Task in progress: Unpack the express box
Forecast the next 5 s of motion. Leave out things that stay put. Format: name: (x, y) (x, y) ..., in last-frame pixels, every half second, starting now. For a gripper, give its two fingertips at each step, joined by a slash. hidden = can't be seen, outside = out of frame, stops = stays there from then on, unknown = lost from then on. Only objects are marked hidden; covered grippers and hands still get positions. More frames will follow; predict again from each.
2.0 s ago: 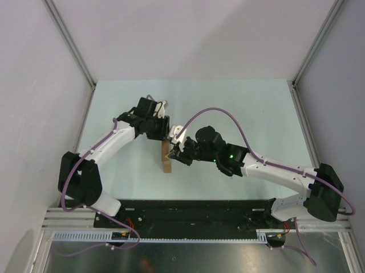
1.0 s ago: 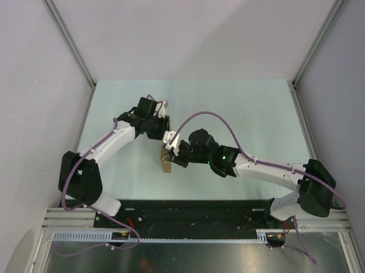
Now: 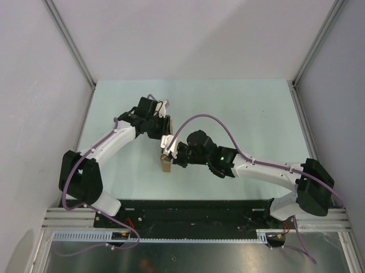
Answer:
brown cardboard box: (167, 147) (170, 147) (171, 147) (169, 146) (167, 147) (165, 155) (165, 157) (171, 154) (177, 152) stops
yellow utility knife: (172, 157) (179, 156) (182, 156) (193, 150) (203, 129) (201, 119) (195, 121) (205, 121) (213, 128) (213, 127) (211, 126)
robot's left gripper: (165, 138)/(171, 139) (168, 138)/(175, 139) (168, 137)/(175, 139) (167, 136)/(174, 138) (167, 137)/(173, 138) (163, 149)/(168, 152) (164, 150)/(175, 156) (174, 146)/(179, 149) (180, 145)/(185, 149) stops
robot's right gripper: (165, 157)/(166, 156) (172, 157)/(173, 155) (176, 156)/(176, 155) (184, 150)/(184, 148) (196, 128)/(197, 127) (195, 118)/(196, 118) (189, 120)/(190, 120) (203, 116)/(205, 116) (210, 130)/(211, 130) (209, 122)/(210, 122) (205, 123)/(206, 123)

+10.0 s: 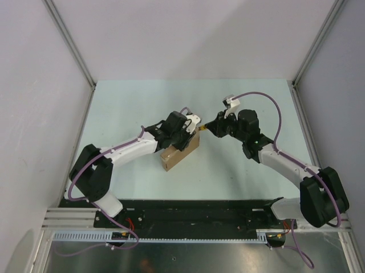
brown cardboard box: (180, 150) (180, 150) (179, 150) (179, 150) (180, 150) (181, 147) (182, 143) (185, 144) (190, 144) (196, 147) (196, 152)
yellow utility knife: (211, 125) (208, 123) (207, 122) (207, 122) (214, 112) (226, 118) (228, 134) (230, 140) (231, 144) stops
robot's left gripper: (183, 142)/(187, 145) (182, 141)/(187, 144) (181, 140)/(186, 144) (181, 140)/(186, 143) (183, 140)/(187, 144) (183, 138)/(188, 141) (183, 134)/(188, 136) (187, 138)/(191, 139) (191, 138)/(195, 137) (193, 142)/(197, 140) (189, 147)/(196, 142)
robot's right gripper: (206, 125)/(207, 125) (203, 122)/(204, 121) (201, 120)/(202, 120) (201, 120)/(201, 119) (211, 109)/(212, 108) (227, 117)/(228, 117) (228, 135)/(229, 136) (232, 133)/(244, 142) (235, 129)/(252, 136) (214, 134)/(230, 138) (205, 139)/(219, 141)

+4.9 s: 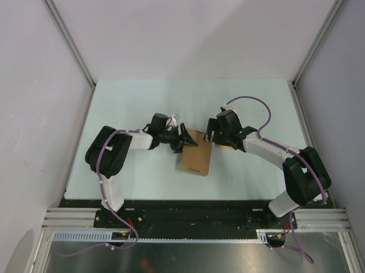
brown cardboard box: (196, 152) (193, 154) (193, 154) (193, 154) (191, 153) (190, 152) stops
robot's left gripper: (191, 150)/(197, 144) (173, 141)/(179, 138) (172, 145)/(176, 144) (176, 144)/(179, 143) (176, 144)/(180, 142) (177, 145)/(179, 144) (176, 143)/(177, 143) (174, 143)/(175, 143) (171, 143)/(172, 143) (168, 145)/(170, 145) (168, 145)/(172, 145)
robot's right gripper: (205, 138)/(219, 141) (200, 140)/(205, 140) (195, 147)/(195, 147) (188, 149)/(200, 145) (185, 149)/(198, 143) (184, 149)/(196, 143) (184, 148)/(193, 143) (187, 146)/(189, 145) (187, 146)/(189, 145) (187, 146)/(189, 145) (190, 145)/(195, 144)

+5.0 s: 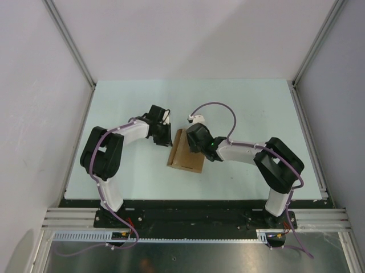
brown cardboard box: (188, 151) (188, 151) (188, 151) (188, 151) (188, 151) (188, 152) (197, 155) (206, 158) stops
robot's left gripper: (169, 145)/(172, 145) (162, 144)/(165, 144) (170, 148)/(171, 147) (169, 161)/(169, 161) (170, 154)/(170, 154) (171, 154)/(171, 153) (170, 155)/(170, 155) (177, 145)/(178, 143) (186, 149)/(191, 146) (195, 151)/(195, 151) (195, 151)/(195, 151)
robot's right gripper: (191, 145)/(197, 143) (190, 134)/(198, 133) (182, 134)/(188, 133) (179, 139)/(188, 137) (181, 141)/(189, 139) (182, 141)/(190, 139) (190, 142)/(197, 139) (200, 143)/(201, 143) (203, 142)/(203, 142) (203, 142)/(203, 142) (201, 140)/(210, 139)

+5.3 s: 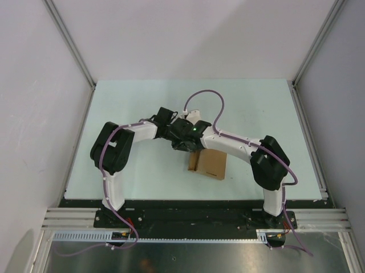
brown cardboard box: (209, 158) (206, 157) (199, 151) (191, 146) (189, 144) (192, 144) (191, 142) (190, 140) stops
white tube with red cap: hidden hidden hidden (198, 148) (199, 148) (201, 148) (197, 146) (192, 143) (190, 143) stops
robot's left gripper: (195, 151)/(195, 151) (192, 150)/(192, 150) (184, 147)/(184, 147) (171, 142)/(171, 142) (171, 139)/(171, 139) (171, 139)/(171, 139) (170, 139)/(170, 139) (166, 132)/(166, 132) (168, 131)/(168, 131) stops
robot's right gripper: (197, 145)/(208, 143) (201, 148)/(210, 146) (209, 140)/(219, 139) (225, 139)/(235, 139) (199, 127)/(208, 125) (197, 137)/(204, 135) (211, 137)/(218, 136) (209, 142)/(216, 141) (196, 139)/(203, 138) (185, 140)/(195, 138) (185, 143)/(191, 142)

